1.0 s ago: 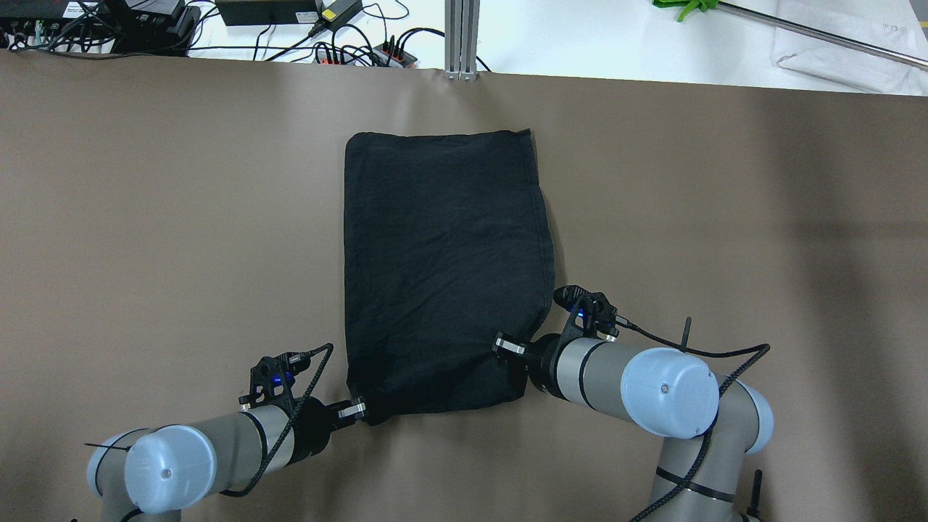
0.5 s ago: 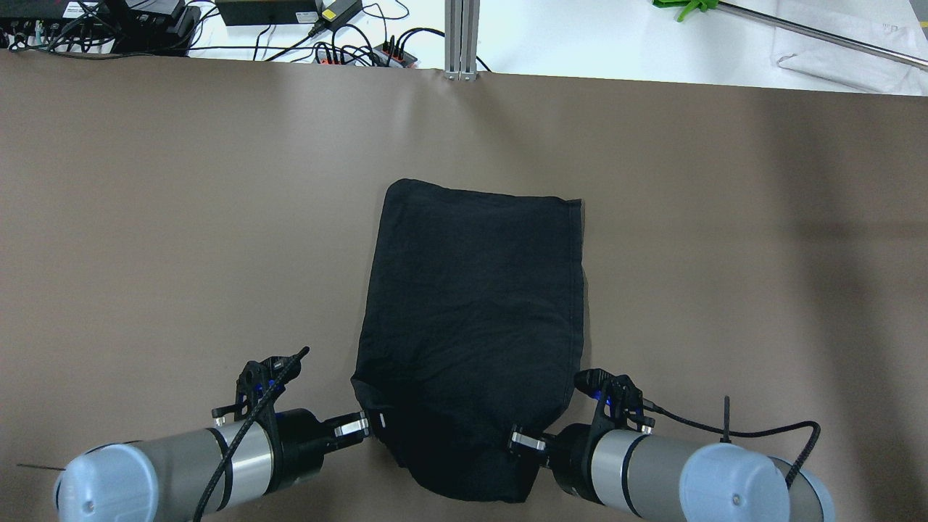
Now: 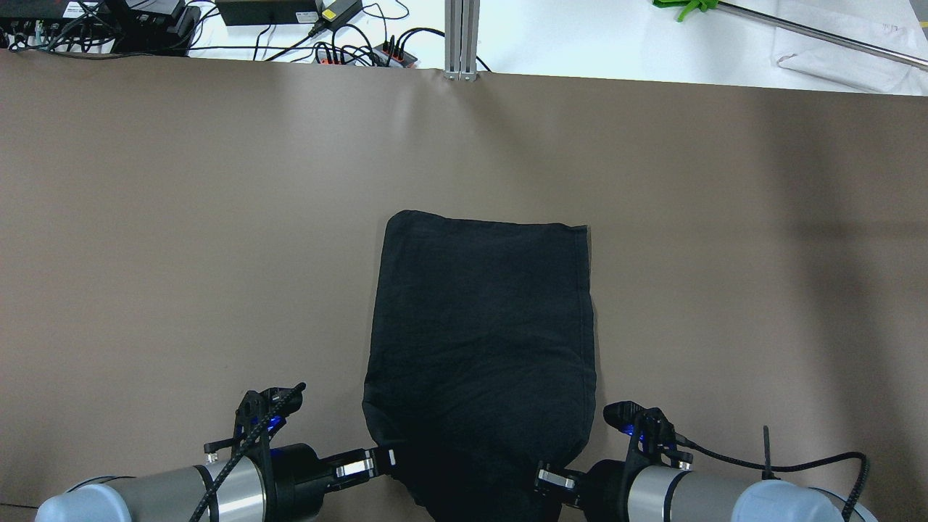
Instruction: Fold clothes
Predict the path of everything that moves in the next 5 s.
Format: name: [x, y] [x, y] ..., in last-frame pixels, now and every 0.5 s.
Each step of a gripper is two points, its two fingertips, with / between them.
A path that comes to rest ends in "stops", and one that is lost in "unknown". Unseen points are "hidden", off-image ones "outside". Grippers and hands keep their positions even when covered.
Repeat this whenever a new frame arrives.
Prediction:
black garment: [481, 367] [482, 335] [484, 313] [485, 306] [491, 299] stops
robot's left gripper: [406, 453]/[407, 452] [395, 397]/[396, 396] [389, 341]/[390, 340] [404, 280]/[405, 279] [403, 271]/[404, 271] [409, 271]/[411, 270] [396, 255]/[423, 240] [352, 213]/[390, 192] [311, 195]/[349, 175] [303, 188]/[341, 169] [317, 181]/[356, 161]
robot's right gripper: [521, 474]/[525, 476] [504, 392]/[509, 394] [527, 350]/[531, 352] [533, 324]/[537, 326] [542, 296]/[546, 298] [537, 283]/[552, 292] [519, 263]/[561, 290] [495, 288]/[538, 312] [483, 294]/[528, 311] [513, 246]/[558, 257] [573, 170]/[618, 173]

